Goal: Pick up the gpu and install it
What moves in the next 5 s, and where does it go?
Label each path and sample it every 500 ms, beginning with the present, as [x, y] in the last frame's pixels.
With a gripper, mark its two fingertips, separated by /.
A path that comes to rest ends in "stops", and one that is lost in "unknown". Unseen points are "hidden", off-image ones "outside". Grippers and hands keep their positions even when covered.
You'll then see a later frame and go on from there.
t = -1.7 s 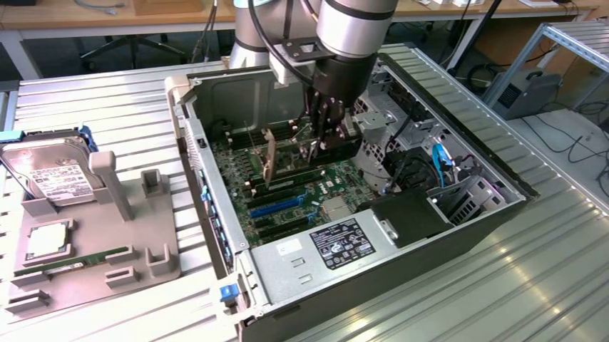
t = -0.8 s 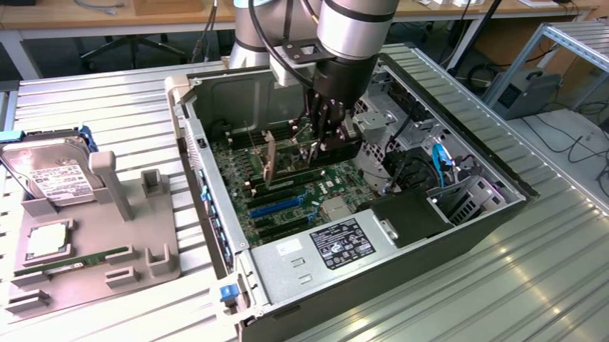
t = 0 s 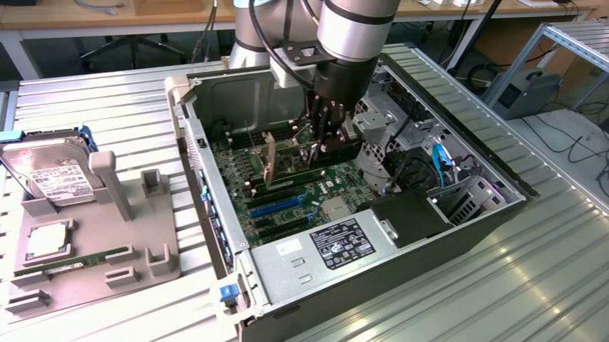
graphics card: [313, 156] [312, 160] [311, 164] [310, 168] [309, 172] [308, 173] [306, 175] [304, 176] [302, 177] stops
gripper: [315, 149]/[320, 157] [316, 150]/[320, 158] [316, 152]/[320, 160] [316, 157]/[321, 165] [312, 165]/[316, 174] [310, 166]/[315, 174] [309, 167]/[313, 175] [306, 168]/[311, 176] [303, 169]/[308, 177] stops

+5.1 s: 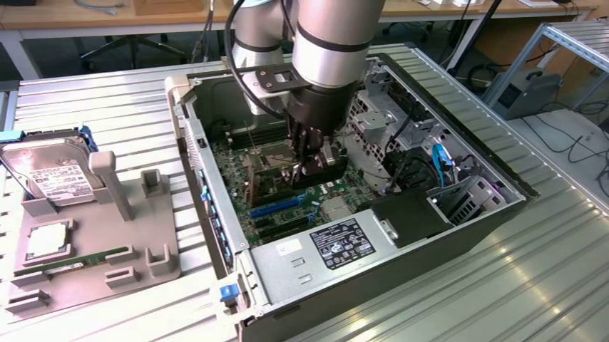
graphics card: [297, 178] [292, 179] [289, 181] [286, 182] [285, 183] [284, 184] [282, 185] [281, 187] [279, 188] stops
gripper: [299, 169]/[303, 178] [293, 169]/[297, 178] [290, 172]/[294, 180] [288, 175]/[292, 183] [288, 176]/[292, 185] [287, 177]/[291, 185] [283, 178]/[287, 187] [282, 180]/[285, 189] [279, 182]/[283, 190] stops

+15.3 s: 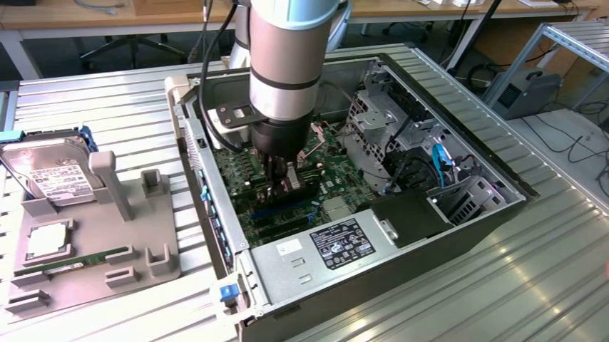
gripper: [270, 192]/[274, 200] [270, 192]/[274, 200] [270, 193]/[274, 201] [270, 193]/[274, 202] [270, 193]/[274, 202] [270, 193]/[274, 203] [269, 191]/[275, 203] [270, 187]/[275, 199] [270, 179]/[276, 191] [274, 180]/[277, 186] [282, 181]/[282, 181]

